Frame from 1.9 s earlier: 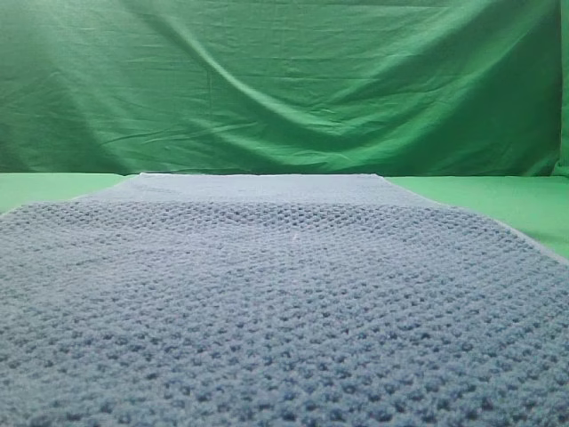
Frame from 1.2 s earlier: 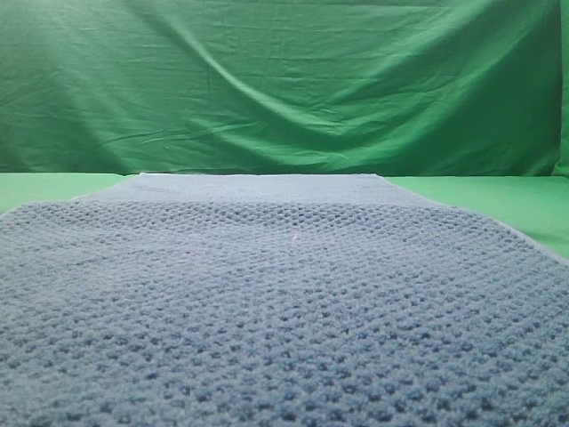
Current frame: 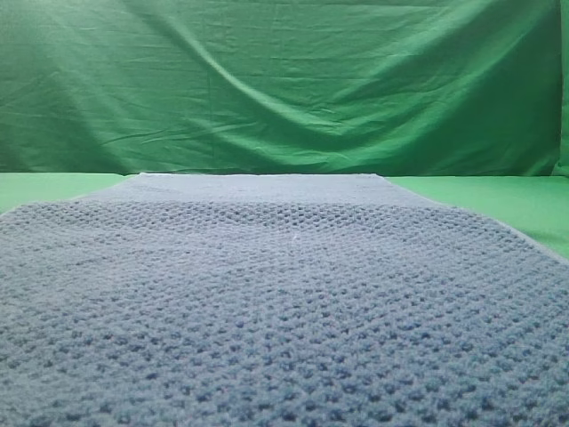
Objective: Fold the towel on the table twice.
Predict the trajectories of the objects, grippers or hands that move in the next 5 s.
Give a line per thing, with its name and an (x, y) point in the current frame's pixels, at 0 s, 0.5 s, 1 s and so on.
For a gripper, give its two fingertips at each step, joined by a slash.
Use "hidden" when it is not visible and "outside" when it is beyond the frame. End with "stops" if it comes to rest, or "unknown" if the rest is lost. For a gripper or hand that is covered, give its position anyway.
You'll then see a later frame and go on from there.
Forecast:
left gripper: outside outside outside outside outside outside (0, 153)/(34, 140) (8, 166)/(65, 156) (8, 190)/(87, 181) (11, 201)/(89, 193) (17, 205)/(87, 200)
right gripper: outside outside outside outside outside outside (465, 115)/(567, 126) (425, 145)/(509, 155) (403, 183)/(480, 191) (397, 198)/(469, 204) (392, 203)/(455, 207)

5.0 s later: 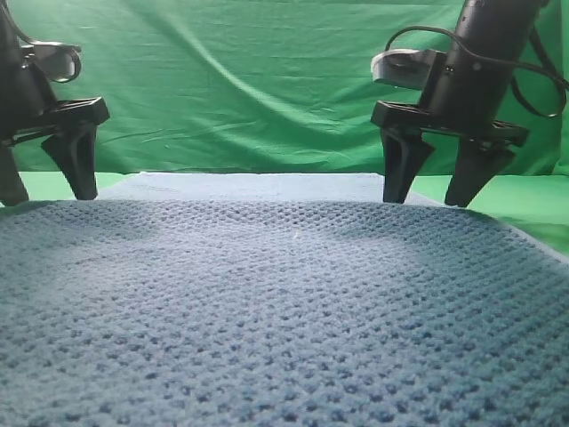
blue textured towel: (281, 306) (281, 306) (281, 301) (265, 182) (264, 110) (271, 99) (281, 92) (286, 92) (283, 94) (275, 94) (281, 96)
left gripper: (18, 206)/(87, 200) (45, 205)/(61, 204) (68, 178)/(78, 178) (109, 31)/(117, 31) outside outside outside outside outside outside outside
right gripper: (392, 204)/(454, 207) (422, 207)/(438, 208) (421, 194)/(432, 194) (387, 43)/(395, 42) outside outside outside outside outside outside outside

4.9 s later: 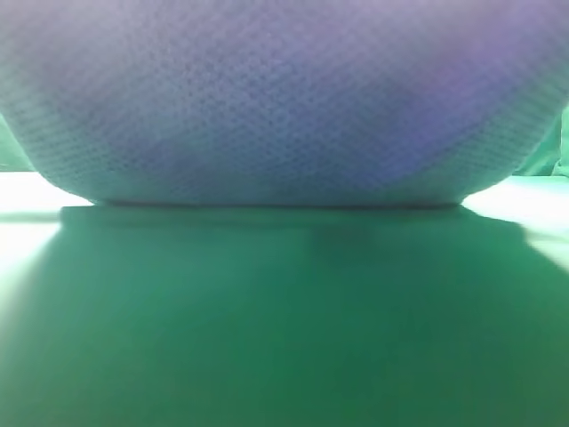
blue textured towel: (281, 94) (283, 102) (283, 125) (289, 160) (290, 176) (292, 190) (288, 205) (290, 213) stops
left gripper: outside outside outside (39, 84)/(51, 75) (75, 109)/(85, 103) (111, 136)/(120, 133) (109, 147)/(128, 143) (89, 83)/(143, 67) outside outside outside
right gripper: outside outside outside (509, 32)/(518, 39) (488, 75)/(496, 80) (465, 119)/(472, 122) (445, 142)/(483, 143) (448, 72)/(525, 71) outside outside outside

